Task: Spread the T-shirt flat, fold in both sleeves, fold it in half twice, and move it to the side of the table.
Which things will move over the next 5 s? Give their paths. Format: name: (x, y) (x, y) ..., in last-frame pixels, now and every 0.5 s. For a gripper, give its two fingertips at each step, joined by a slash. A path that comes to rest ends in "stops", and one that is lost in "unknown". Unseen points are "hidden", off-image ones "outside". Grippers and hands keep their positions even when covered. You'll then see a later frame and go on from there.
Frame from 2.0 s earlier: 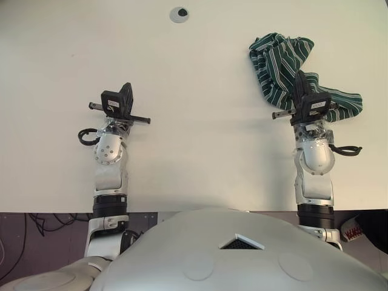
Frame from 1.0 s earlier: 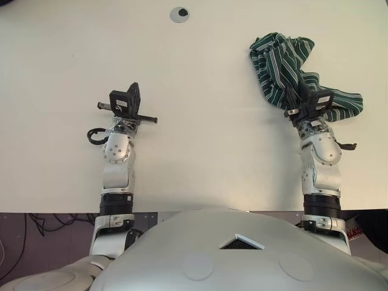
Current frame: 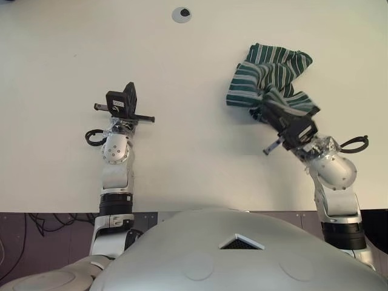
green striped T-shirt: (272, 84) (244, 123) (242, 126) (242, 126) (242, 126) (242, 126) (242, 126) (242, 126) (242, 126) (249, 123) (253, 121)
left gripper: (130, 82)/(133, 82) (133, 81)/(135, 81) (142, 82)/(144, 82) (144, 82)/(147, 82) (142, 79)/(145, 80) (141, 77)/(143, 77) (143, 76)/(145, 77) (144, 76)/(147, 77) (144, 77)/(147, 77) (147, 78)/(149, 79) (161, 90)/(165, 92)
right gripper: (259, 106)/(262, 104) (221, 178)/(222, 175) (222, 170)/(229, 156) (290, 116)/(299, 112) (288, 123)/(294, 120) (284, 130)/(289, 128) (275, 135)/(279, 132) (276, 134)/(281, 130) (273, 135)/(277, 132) (292, 115)/(295, 113) (300, 104)/(303, 102)

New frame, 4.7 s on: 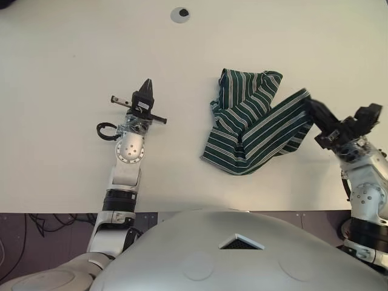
green striped T-shirt: (253, 121) (252, 122) (251, 122) (250, 122) (249, 122) (250, 107) (248, 74) (237, 45) (227, 17) (212, 15) (209, 66)
left gripper: (149, 79)/(151, 79) (169, 97)/(174, 100) (190, 115)/(197, 121) (210, 133)/(219, 142) (212, 135)/(217, 140) (194, 102)/(197, 104) (167, 55)/(169, 58) outside outside outside (153, 105)/(153, 109)
right gripper: (305, 102)/(308, 99) (297, 106)/(300, 103) (289, 110)/(292, 107) (281, 113)/(284, 111) (277, 115)/(280, 112) (303, 89)/(307, 87) (341, 52)/(344, 50) outside outside outside (289, 135)/(289, 132)

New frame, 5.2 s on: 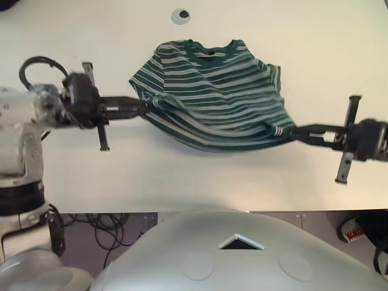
green striped T-shirt: (212, 96) (216, 120) (217, 119) (218, 117) (218, 115) (217, 113) (216, 110) (215, 108) (215, 109) (216, 111) (217, 113)
left gripper: (153, 105)/(153, 109) (161, 170)/(161, 184) (173, 117)/(174, 124) (174, 81)/(175, 83) (170, 87)/(171, 89) (186, 116)/(187, 118) (197, 147)/(197, 150) (196, 183)/(195, 186) (202, 175)/(202, 177) (226, 146)/(226, 149) (233, 172)/(233, 174)
right gripper: (289, 135)/(289, 132) (264, 195)/(266, 180) (280, 121)/(283, 115) (291, 84)/(293, 82) (278, 93)/(281, 91) (245, 91)/(247, 89) (221, 87)/(223, 85) (215, 82)/(216, 79) (215, 81)/(217, 79) (216, 80)/(218, 78) (218, 78)/(220, 76)

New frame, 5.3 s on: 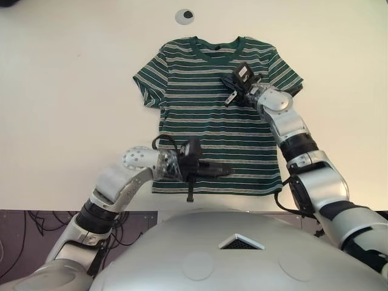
green striped T-shirt: (219, 114) (216, 119) (216, 119) (216, 119) (217, 120) (219, 121) (216, 122) stops
left gripper: (233, 170)/(233, 172) (167, 76)/(177, 80) (138, 67)/(150, 70) (146, 70)/(152, 73) (168, 61)/(171, 63) (192, 73)/(196, 78) (190, 75)/(198, 81) (187, 69)/(197, 79) (185, 63)/(198, 75) (199, 93)/(206, 102) (212, 124)/(215, 128)
right gripper: (220, 78)/(222, 76) (228, 76)/(230, 74) (224, 81)/(227, 80) (216, 93)/(218, 91) (212, 96)/(215, 94) (232, 79)/(235, 78) (293, 80)/(304, 80) (299, 82)/(309, 82) (290, 83)/(296, 83) (267, 83)/(273, 81) (244, 83)/(249, 79)

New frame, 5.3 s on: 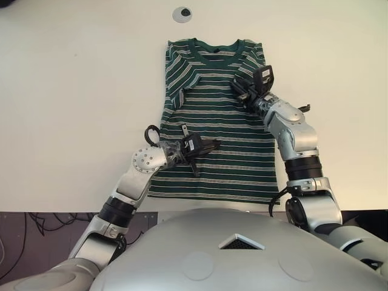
green striped T-shirt: (215, 124) (215, 124) (215, 124) (216, 123) (217, 123) (217, 129) (217, 143) (218, 130) (218, 110) (222, 107) (223, 106)
left gripper: (221, 142)/(221, 144) (186, 134)/(188, 141) (136, 146)/(138, 160) (147, 165)/(147, 183) (167, 178)/(166, 189) (164, 191)/(163, 194) (152, 206)/(151, 209) (154, 151)/(154, 154) (160, 79)/(162, 82) (169, 71)/(170, 74) (180, 84)/(181, 87)
right gripper: (230, 83)/(235, 78) (247, 115)/(259, 100) (277, 184)/(288, 157) (275, 195)/(279, 166) (266, 194)/(262, 171) (265, 195)/(259, 184) (268, 209)/(265, 203) (274, 163)/(274, 159) (281, 102)/(284, 99) (275, 85)/(277, 82) (268, 88)/(270, 85)

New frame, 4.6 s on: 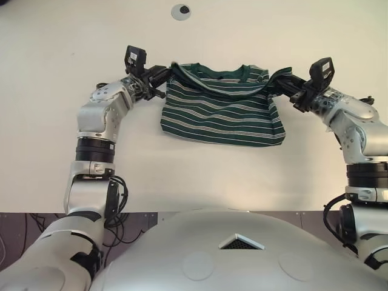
green striped T-shirt: (222, 106) (224, 106) (225, 105) (225, 107) (223, 117) (221, 128) (219, 134) (217, 128) (216, 124) stops
left gripper: (170, 69)/(172, 72) (182, 87)/(183, 90) (194, 105)/(194, 109) (202, 120)/(202, 123) (197, 121)/(197, 124) (192, 121)/(192, 124) (191, 139)/(191, 142) (186, 142)/(186, 147) (168, 135)/(169, 145) (166, 142)/(164, 155) (182, 148)/(176, 161)
right gripper: (274, 82)/(276, 79) (266, 90)/(268, 87) (259, 98)/(260, 95) (252, 105)/(254, 103) (250, 110)/(251, 107) (247, 114)/(248, 111) (255, 120)/(256, 118) (266, 142)/(270, 132) (262, 155)/(265, 138) (253, 155)/(252, 142) (247, 154)/(244, 149)

